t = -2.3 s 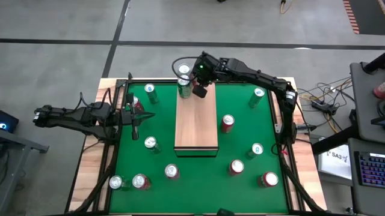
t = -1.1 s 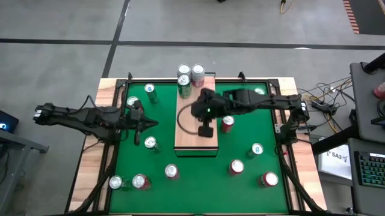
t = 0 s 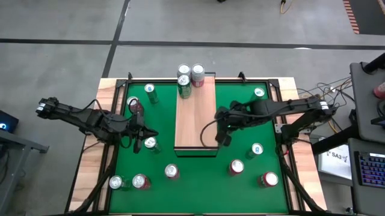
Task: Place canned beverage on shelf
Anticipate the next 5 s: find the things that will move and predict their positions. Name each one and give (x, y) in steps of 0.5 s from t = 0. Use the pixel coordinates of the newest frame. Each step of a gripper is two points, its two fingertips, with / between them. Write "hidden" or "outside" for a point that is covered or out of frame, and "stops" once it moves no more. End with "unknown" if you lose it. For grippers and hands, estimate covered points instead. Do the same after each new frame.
red beverage can: (235, 168) (235, 168) (235, 168) (235, 168) (235, 168) (235, 168) (235, 168) (235, 168) hidden hidden (227, 180)
robot's right gripper: (219, 126)/(219, 126) (235, 123)/(235, 123) (234, 123)/(234, 123) (231, 146)/(235, 143) (224, 159)/(229, 156) (221, 172)/(231, 166) (230, 169)/(242, 163) (231, 169)/(243, 163) (230, 171)/(242, 164) (231, 170)/(241, 164) (225, 180)/(234, 171)

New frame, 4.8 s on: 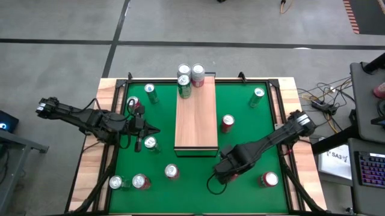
red beverage can: (233, 173) (211, 165) (206, 138) (208, 125) (206, 122) stops
robot's right gripper: (229, 174)/(239, 167) (210, 167)/(217, 157) (207, 136)/(215, 127) (211, 121)/(219, 113) (208, 123)/(216, 115) (208, 123)/(216, 115) (206, 123)/(215, 114) (203, 123)/(213, 114) (201, 123)/(211, 113) (187, 116)/(195, 105) (199, 111)/(201, 97)

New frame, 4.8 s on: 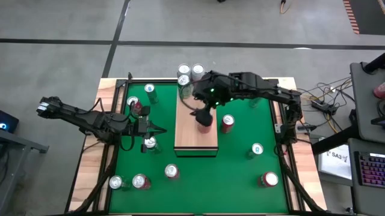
red beverage can: (205, 122) (205, 122) (205, 122) (205, 122) (204, 122) (200, 121) (200, 121) (195, 125) (193, 127) stops
robot's left gripper: (167, 131)/(167, 131) (167, 130)/(167, 130) (167, 130)/(167, 130) (167, 130)/(167, 130) (165, 130)/(165, 130) (158, 127)/(158, 127) stops
robot's right gripper: (192, 114)/(195, 100) (206, 112)/(208, 98) (218, 122)/(220, 110) (216, 128)/(217, 117) (212, 123)/(212, 122) (211, 118)/(211, 118) (206, 115)/(206, 115) (201, 122)/(201, 122) (202, 120)/(202, 120) (200, 124)/(200, 124) (199, 127)/(199, 127)

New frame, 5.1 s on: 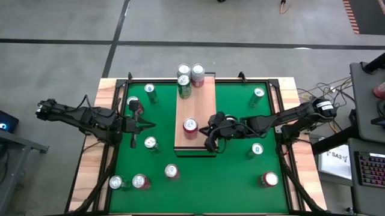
red beverage can: (190, 128) (188, 128) (188, 128) (188, 128) (188, 128) (188, 128) (188, 128) (187, 126) (185, 119) (184, 115) (184, 112)
robot's left gripper: (156, 125)/(156, 125) (156, 125)/(156, 125) (158, 126)/(158, 126) (158, 126)/(158, 126) (158, 126)/(158, 126) (158, 126)/(158, 126) (159, 126)/(159, 126) (159, 126)/(159, 126) (159, 127)/(159, 127) (159, 133)/(159, 133) (157, 132)/(157, 132)
robot's right gripper: (199, 131)/(199, 131) (194, 136)/(194, 136) (202, 123)/(202, 123) (196, 108)/(196, 108) (195, 114)/(195, 114) (193, 141)/(193, 141) (191, 133)/(191, 133) (189, 136)/(189, 136) (187, 126)/(187, 126) (188, 123)/(188, 123) (188, 118)/(188, 118)

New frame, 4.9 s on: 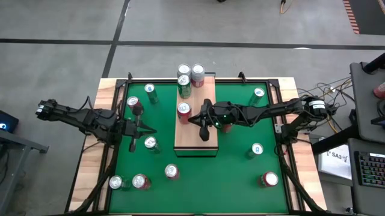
red beverage can: (184, 113) (183, 109) (183, 107) stops
robot's left gripper: (157, 132)/(157, 132) (157, 131)/(157, 131) (157, 131)/(157, 131) (167, 124)/(167, 124) (173, 113)/(173, 113) (178, 113)/(178, 113) (179, 112)/(179, 112) (177, 111)/(177, 111) (177, 110)/(177, 110) (176, 108)/(176, 108) (175, 104)/(175, 104)
robot's right gripper: (188, 121)/(188, 121) (186, 121)/(186, 121) (182, 113)/(182, 113) (182, 116)/(182, 116) (182, 112)/(182, 112) (190, 99)/(190, 99) (189, 103)/(189, 103) (186, 94)/(186, 94) (184, 97)/(184, 97) (183, 99)/(183, 99) (183, 100)/(183, 100)

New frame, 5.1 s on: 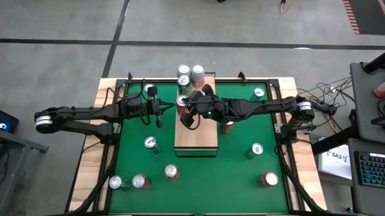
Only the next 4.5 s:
robot's left gripper: (175, 105)/(175, 105) (165, 109)/(165, 109) (160, 110)/(160, 110) (161, 110)/(161, 110) (164, 112)/(164, 112) (175, 109)/(175, 109) (178, 106)/(178, 106) (177, 103)/(177, 103) (174, 103)/(174, 103) (171, 122)/(171, 122)
robot's right gripper: (183, 100)/(183, 100) (179, 117)/(179, 117) (181, 107)/(181, 107) (181, 103)/(181, 103) (193, 103)/(193, 103) (195, 91)/(195, 91) (192, 94)/(192, 94) (192, 96)/(192, 96) (195, 97)/(195, 97) (203, 99)/(203, 99)

